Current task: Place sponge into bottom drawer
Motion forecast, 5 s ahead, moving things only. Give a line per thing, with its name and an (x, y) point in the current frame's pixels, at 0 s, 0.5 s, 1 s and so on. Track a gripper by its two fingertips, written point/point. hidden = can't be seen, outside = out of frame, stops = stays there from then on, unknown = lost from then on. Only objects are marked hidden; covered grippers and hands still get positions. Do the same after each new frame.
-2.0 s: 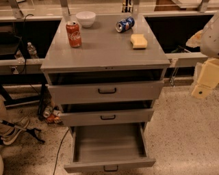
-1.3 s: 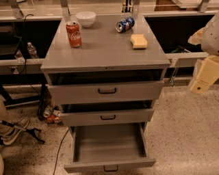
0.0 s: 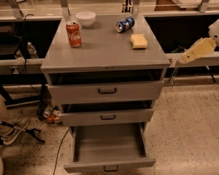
yellow sponge: (139, 41) (139, 41) (139, 41) (139, 41) (139, 41) (139, 41) (139, 41) (139, 41) (139, 41) (134, 42) (136, 40)
robot gripper with yellow fingers: (181, 61)/(179, 59) (168, 57)/(168, 55) (155, 53)/(156, 51) (144, 50)/(147, 48) (138, 49)/(140, 45) (133, 47)/(136, 43) (130, 46)/(133, 42) (127, 47)/(132, 41) (125, 47)/(132, 40) (128, 46)/(133, 39) (132, 44)/(136, 38)

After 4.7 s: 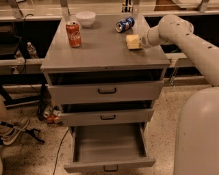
yellow sponge: (134, 42) (137, 39) (142, 38) (147, 41) (152, 59) (154, 77) (152, 88) (149, 101) (142, 114) (134, 123) (127, 133)
robot gripper with yellow fingers: (129, 46)/(133, 39) (134, 43)/(137, 37) (140, 43)/(143, 36) (146, 47)/(149, 39) (153, 66)/(155, 54) (158, 84)/(158, 70) (157, 95)/(155, 81) (153, 108)/(151, 95) (145, 121)/(143, 108) (137, 131)/(136, 118) (129, 141)/(129, 128)

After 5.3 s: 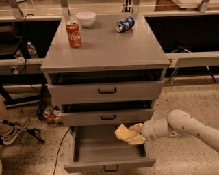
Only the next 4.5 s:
yellow sponge: (126, 134) (121, 140) (115, 145) (114, 144) (112, 142) (110, 140) (107, 139) (108, 139) (109, 140) (110, 140)
robot gripper with yellow fingers: (128, 142)/(129, 129) (122, 148)/(123, 137) (115, 152)/(118, 143) (114, 151)/(117, 142) (112, 148)/(115, 140) (109, 145)/(113, 138) (106, 144)/(111, 137) (106, 144)/(112, 137) (105, 146)/(114, 137) (104, 147)/(115, 136)

